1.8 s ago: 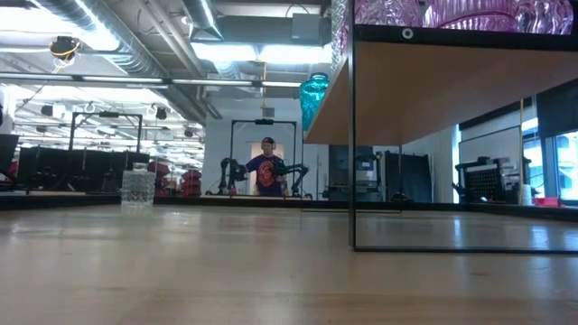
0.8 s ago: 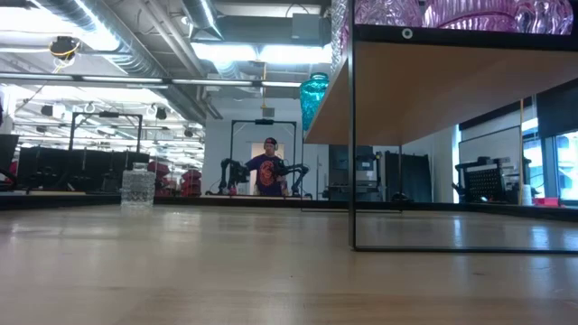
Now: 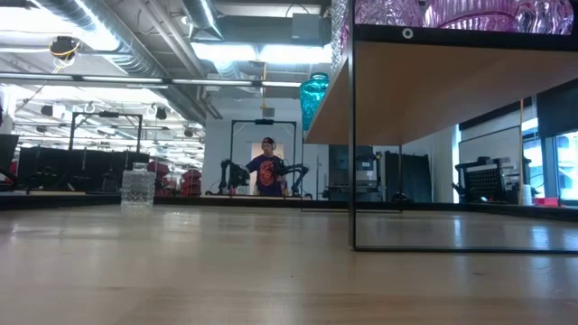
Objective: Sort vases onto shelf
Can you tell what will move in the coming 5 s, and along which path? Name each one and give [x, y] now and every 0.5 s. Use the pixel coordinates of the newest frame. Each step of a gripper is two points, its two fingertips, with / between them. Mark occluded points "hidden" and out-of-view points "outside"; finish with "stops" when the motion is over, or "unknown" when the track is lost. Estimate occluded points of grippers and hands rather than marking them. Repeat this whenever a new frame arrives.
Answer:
textured clear glass vase: hidden hidden hidden [335, 39] [336, 59] [335, 70] stops
robot's left gripper: outside outside outside [356, 6]/outside [347, 33]/[353, 24] [349, 46]/[354, 38] [349, 53]/[356, 43] [347, 59]/[354, 49] [347, 60]/[356, 46] [349, 44]/[359, 26] [261, 16]/[271, 4]

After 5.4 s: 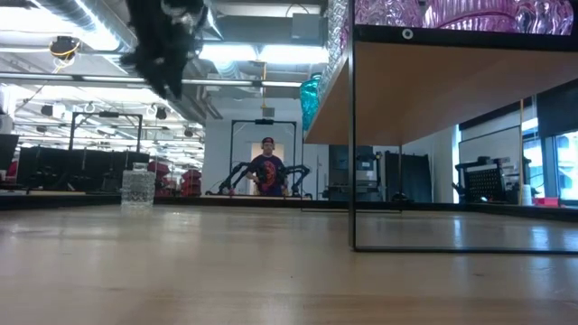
small square clear glass vase: [137, 185] [137, 185] [137, 185] [137, 185] [156, 155] [203, 68] hidden hidden hidden hidden hidden
robot's left gripper: [169, 99]/[182, 97] [139, 142]/[154, 140] [137, 166]/[152, 167] [137, 171]/[146, 172] [148, 158]/[156, 156] [179, 50]/[187, 40] outside outside outside outside outside

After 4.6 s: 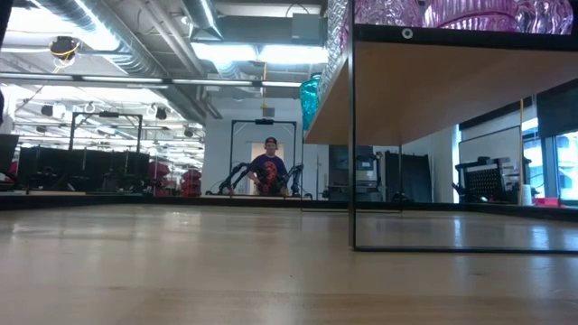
robot's right gripper: outside outside outside outside/[450, 5] [463, 17]/[450, 45] [465, 33]/[452, 59] [457, 35]/[443, 69] [455, 30]/[442, 62] [461, 25]/[444, 59] [460, 24]/[444, 58] [462, 9]/[443, 44]

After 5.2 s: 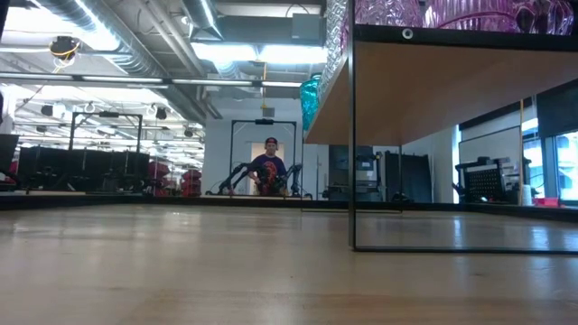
robot's right gripper: [460, 11]/[442, 45] [458, 10]/[439, 63] outside/[439, 25] outside [497, 35]/[497, 35] [493, 68]/[493, 68] [460, 68]/[460, 68] [448, 55]/[448, 55] [447, 43]/[446, 43] [430, 40]/[430, 40] [433, 26]/[433, 26]

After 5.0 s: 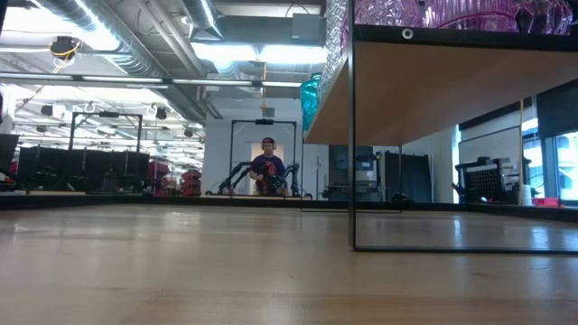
robot's right gripper: [433, 26]/[433, 26] outside outside outside outside outside outside outside outside outside outside

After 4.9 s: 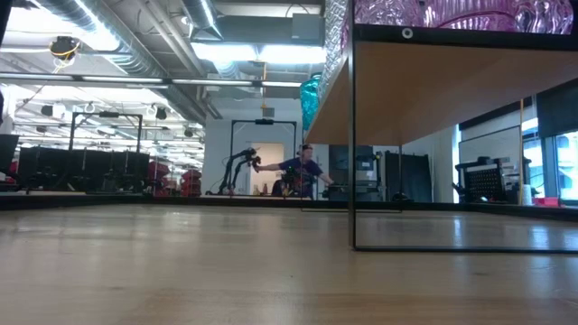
robot's right gripper: outside outside outside outside outside outside outside outside outside [453, 1]/[446, 18] outside/[433, 16]

